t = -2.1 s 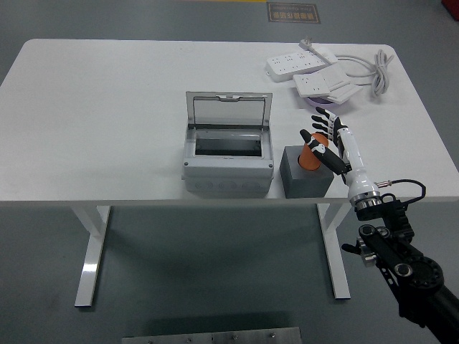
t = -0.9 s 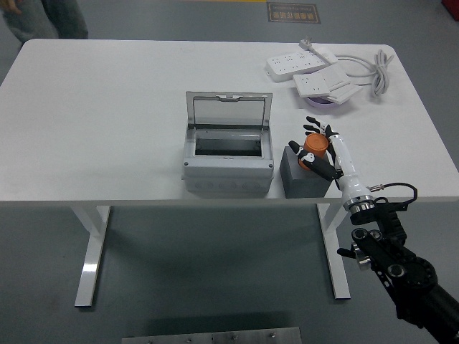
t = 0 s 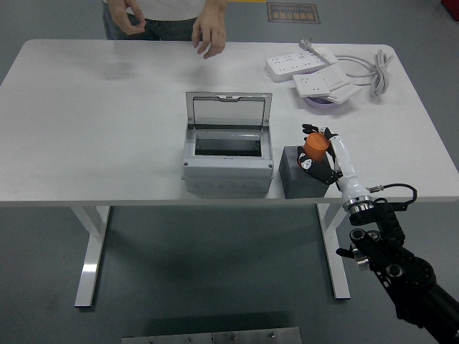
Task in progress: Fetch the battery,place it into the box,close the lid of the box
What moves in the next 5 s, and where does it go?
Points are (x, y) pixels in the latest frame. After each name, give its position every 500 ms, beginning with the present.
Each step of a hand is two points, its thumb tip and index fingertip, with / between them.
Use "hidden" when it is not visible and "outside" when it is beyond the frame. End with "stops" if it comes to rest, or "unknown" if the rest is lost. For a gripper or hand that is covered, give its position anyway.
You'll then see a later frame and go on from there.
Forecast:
orange cylindrical battery: (313, 152) (314, 152) (315, 152) (314, 153) (309, 153) (307, 155) (305, 152) (304, 139) (307, 115) (298, 94) (267, 102)
gray block with round hole: (306, 172) (306, 172) (306, 172) (303, 174) (301, 175) (301, 180) stops
white and black robot hand: (299, 148)/(303, 125) (300, 147)/(303, 127) (302, 146)/(301, 132) (302, 146)/(301, 132) (297, 145)/(294, 133) (293, 143)/(290, 133) (291, 139)/(288, 129) (289, 128)/(286, 116) (289, 105)/(285, 94) (277, 91)/(271, 83) (248, 106)/(242, 96)
human hand on the left: (143, 23)/(143, 31) (189, 102)/(178, 143) (196, 118)/(180, 157) stops
human hand on the right: (195, 46)/(199, 53) (255, 112)/(269, 141) (252, 118)/(273, 147) stops

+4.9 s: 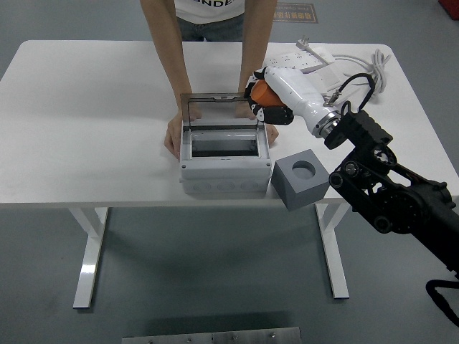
orange cylindrical battery: (271, 99) (240, 119) (241, 128) (234, 132) (232, 132) (232, 134) (232, 138) (224, 147) (219, 155) stops
white and black robot hand: (252, 102)/(246, 93) (224, 125)/(217, 115) (224, 133)/(219, 123) (216, 139)/(210, 128) (214, 138)/(207, 127) (214, 140)/(208, 129) (214, 143)/(208, 130) (205, 146)/(202, 123) (199, 134)/(208, 111) (208, 104)/(220, 83) (202, 88)/(214, 67)

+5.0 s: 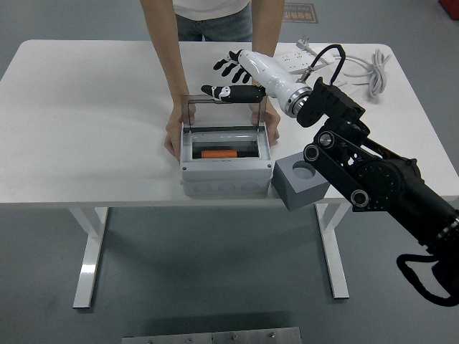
transparent hinged box lid: (224, 113) (224, 113) (224, 113) (224, 114) (224, 115) (224, 119) (224, 123) (224, 124) (224, 130) (230, 148) (227, 147)
white and black robot hand: (202, 88)/(214, 67) (199, 81)/(213, 67) (199, 90)/(213, 78) (196, 107)/(211, 93) (195, 111)/(209, 95) (193, 120)/(207, 104) (191, 129)/(206, 112) (200, 131)/(217, 115) (201, 140)/(218, 123) (204, 144)/(221, 129) (210, 136)/(227, 123)
human hand on the left: (191, 122)/(179, 161) (191, 122)/(179, 163) (191, 122)/(179, 163) (191, 122)/(179, 163) (191, 122)/(179, 163) (191, 122)/(179, 163) (191, 122)/(179, 163) (191, 122)/(179, 163) (191, 123)/(179, 163) (191, 123)/(179, 163) (173, 98)/(161, 132)
human hand on the right: (255, 122)/(271, 146) (255, 122)/(272, 146) (255, 122)/(272, 147) (255, 122)/(272, 147) (255, 122)/(272, 147) (255, 122)/(272, 147) (255, 122)/(272, 147) (255, 122)/(272, 147) (255, 122)/(272, 147) (255, 122)/(272, 147) (247, 111)/(264, 135)

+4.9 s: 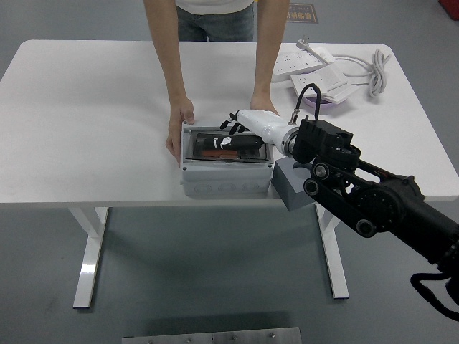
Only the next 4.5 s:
white and black robot hand: (204, 142)/(221, 128) (233, 113)/(251, 102) (292, 49)/(302, 44) (366, 28)/(351, 32) (356, 47)/(361, 37) (357, 60)/(357, 39) (351, 62)/(368, 29) (356, 44)/(381, 16) (355, 43)/(376, 16) (363, 43)/(379, 19)
human hand on the left: (191, 123)/(179, 163) (100, 1)/(88, 8) outside outside outside outside outside outside outside outside
human hand on the right: (255, 122)/(272, 147) (216, 70)/(232, 90) outside outside outside outside outside outside outside outside

